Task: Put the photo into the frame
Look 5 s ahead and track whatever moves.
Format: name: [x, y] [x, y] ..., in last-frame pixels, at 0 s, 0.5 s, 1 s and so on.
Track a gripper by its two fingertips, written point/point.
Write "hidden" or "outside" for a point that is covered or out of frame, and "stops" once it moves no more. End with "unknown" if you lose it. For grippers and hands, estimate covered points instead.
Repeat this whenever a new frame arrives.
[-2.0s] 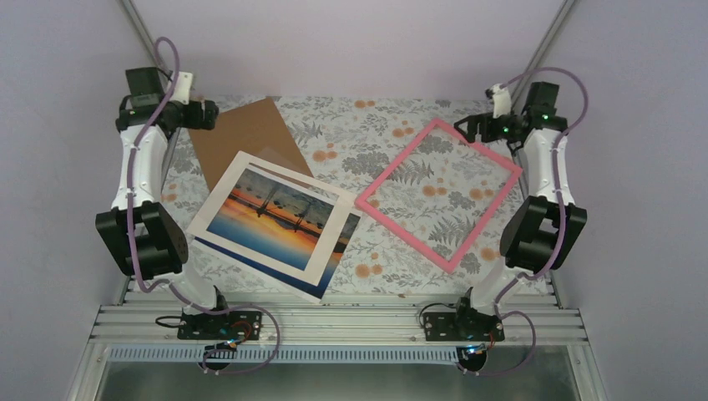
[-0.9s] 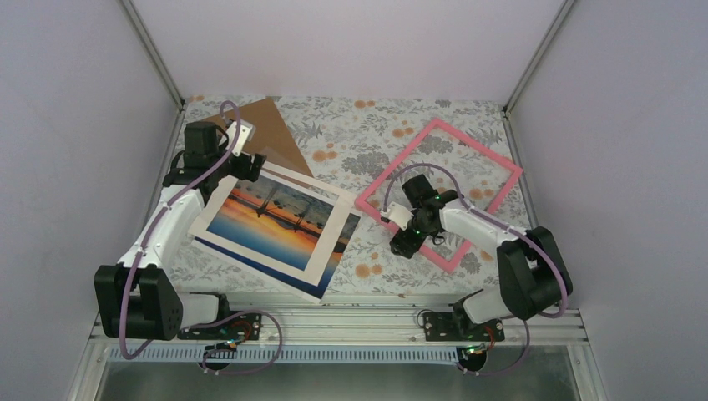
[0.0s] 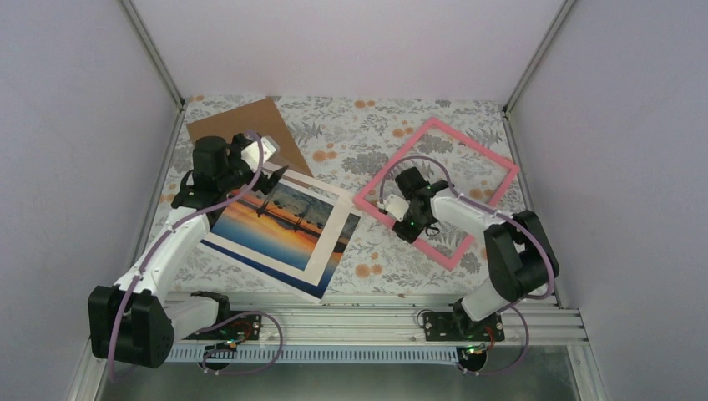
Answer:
pink wooden picture frame: [438, 189] [415, 171] [405, 174] [401, 169] [397, 158] [395, 95] [404, 103] [418, 110] [417, 113] [430, 122] [436, 169]
robot's left gripper: [261, 139]/[287, 167] [323, 172]/[318, 206] [353, 186]/[339, 207] [353, 177]/[350, 181] [347, 162]/[345, 169] [327, 98]/[330, 107] [336, 100]/[339, 109] [337, 103]/[339, 112] [320, 56]/[340, 103] [293, 42]/[327, 78] [292, 96]/[322, 123]
robot's right gripper: [400, 235]/[403, 232] [389, 216]/[391, 212] [385, 217]/[387, 213] [385, 214]/[386, 210] [389, 167]/[413, 127] [439, 136]/[488, 112] [456, 106]/[509, 93] [493, 76]/[516, 72] [486, 87]/[494, 84] [496, 116]/[502, 116] [487, 165]/[492, 166]

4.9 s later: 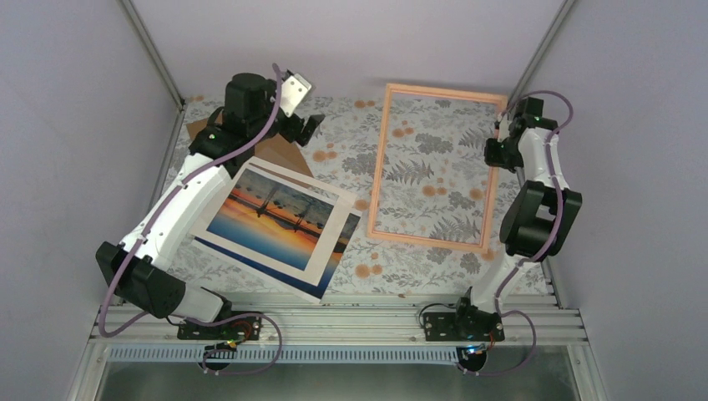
pink wooden picture frame: [437, 167] [430, 183] [428, 193] stops
robot's left gripper: [292, 90]/[322, 117] [288, 128]/[316, 150] [283, 140]/[311, 160] [275, 130]/[302, 153] [260, 133]/[287, 155] [269, 150]/[293, 170] [272, 146]/[294, 163] [248, 152]/[271, 166] [209, 178]/[233, 183] [189, 213]/[209, 212] [188, 218]/[207, 212]
robot's right gripper: [489, 162]/[494, 163] [475, 184]/[480, 185] [474, 184]/[482, 185] [468, 176]/[487, 178] [464, 183]/[487, 184] [464, 183]/[482, 183] [463, 178]/[480, 178] [464, 167]/[484, 165] [394, 165]/[410, 153] [332, 220]/[340, 207] [329, 232]/[338, 221]

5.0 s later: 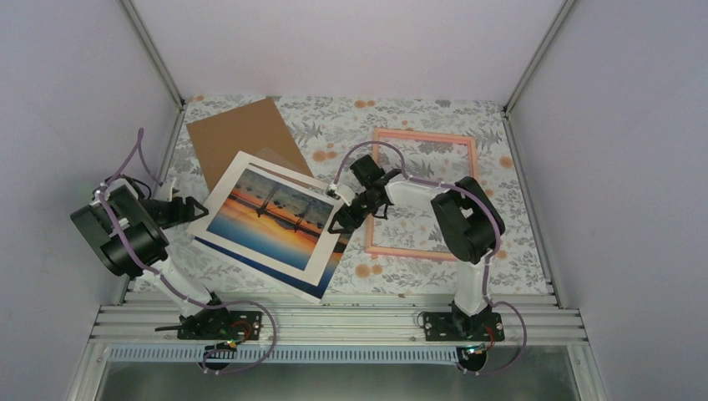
clear plastic sheet: [281, 216] [281, 215] [282, 213] [282, 211] [283, 208] [283, 206] [283, 204] [283, 203] [283, 193] [297, 167] [315, 144]
robot's left gripper: [189, 218]/[207, 212] [196, 212]/[207, 208] [199, 204]/[210, 202] [201, 199]/[216, 197] [200, 198]/[218, 192] [204, 183]/[219, 178] [212, 180]/[222, 177] [236, 195]/[245, 190] [244, 175]/[244, 175] [253, 138]/[253, 138] [273, 137]/[273, 138]
robot's right gripper: [329, 231]/[338, 220] [327, 231]/[335, 220] [327, 231]/[334, 220] [326, 230]/[333, 220] [326, 230]/[333, 220] [325, 230]/[331, 220] [324, 229]/[330, 219] [321, 227]/[327, 218] [318, 223]/[327, 213] [358, 154]/[373, 143] [367, 149]/[374, 136]

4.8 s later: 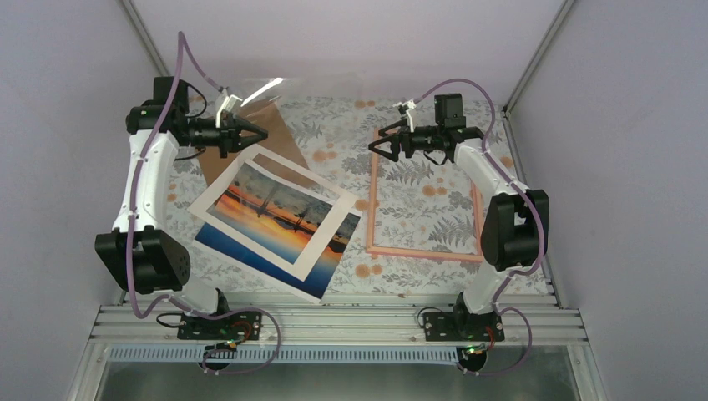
pink wooden picture frame: [425, 195] [425, 195] [428, 194] [428, 194] [428, 194] [428, 194] [428, 194] [428, 194] [428, 194] [423, 194] [399, 200]
white mat board: [274, 208] [274, 208] [275, 210] [275, 211] [275, 212] [275, 212] [275, 212] [275, 212] [275, 212] [275, 212] [258, 216]
sunset photo: [280, 230] [280, 230] [280, 230] [280, 230] [280, 230] [280, 230] [280, 230] [280, 230] [280, 230] [280, 230] [260, 236]
clear plastic sheet: [313, 142] [318, 149] [327, 167] [334, 186] [350, 191] [366, 191] [378, 193] [385, 195] [399, 190] [406, 184] [399, 184]
robot's left gripper: [266, 133]/[266, 134] [282, 142]/[282, 142] [285, 156]/[289, 158] [289, 184]/[293, 183] [302, 194]/[305, 190] [320, 192]/[324, 187] [334, 202]/[339, 196] [346, 214]/[350, 207] [354, 189]/[354, 189] [355, 175]/[355, 175] [352, 154]/[352, 154]
robot's right gripper: [369, 147]/[379, 134] [362, 146]/[364, 141] [365, 157]/[365, 157] [369, 158]/[370, 158] [379, 160]/[379, 161] [407, 158]/[407, 158] [419, 166]/[420, 166] [419, 171]/[420, 172] [427, 156]/[440, 164] [463, 172]/[484, 178] [445, 174]/[457, 181]

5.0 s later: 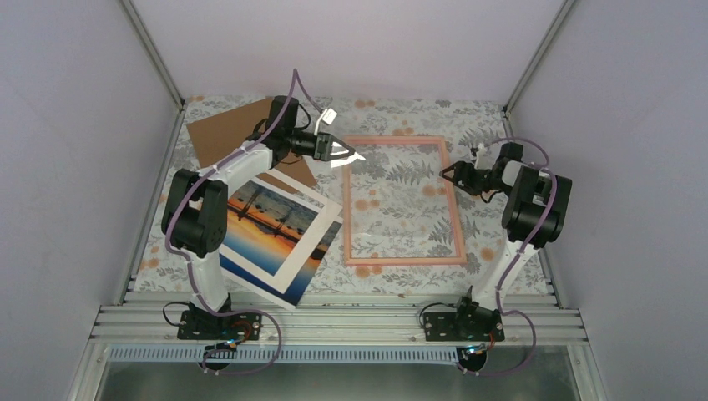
clear plastic sheet: [399, 184] [401, 192] [403, 199] [400, 201] [398, 203] stops
robot's left gripper: [354, 152]/[354, 152] [382, 161]/[382, 161] [379, 181]/[379, 181] [373, 187]/[373, 187] [372, 188]/[372, 188] [369, 191]/[370, 191] stops
robot's right gripper: [440, 174]/[452, 183] [487, 181]/[498, 197] [477, 189]/[487, 204] [466, 195]/[477, 208] stops

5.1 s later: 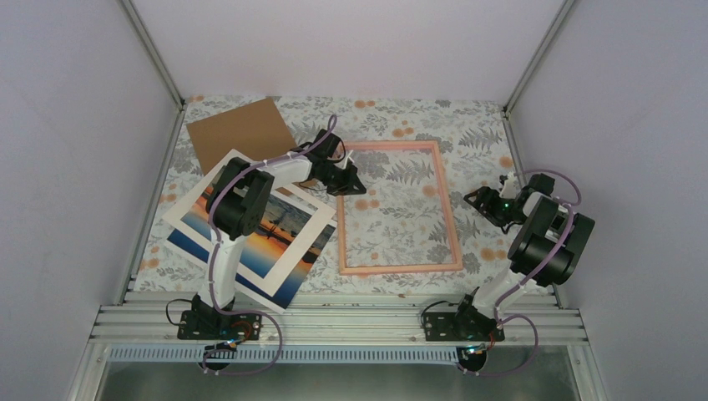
robot's left gripper: [365, 192]/[365, 192] [368, 189]/[368, 189] [366, 191]/[366, 191] [363, 192]/[367, 190] [357, 195]/[366, 190] [346, 189]/[370, 181] [329, 181]/[358, 178] [327, 178]/[350, 182] [335, 180]/[347, 183] [337, 151]/[360, 156] [244, 122]/[274, 133]
robot's right gripper: [466, 198]/[479, 210] [466, 198]/[480, 210] [466, 199]/[480, 211] [467, 196]/[482, 208] [467, 196]/[482, 208] [468, 195]/[482, 207] [469, 190]/[485, 200] [454, 189]/[472, 196] [454, 192]/[472, 198] [458, 175]/[475, 180] [388, 174]/[403, 167]

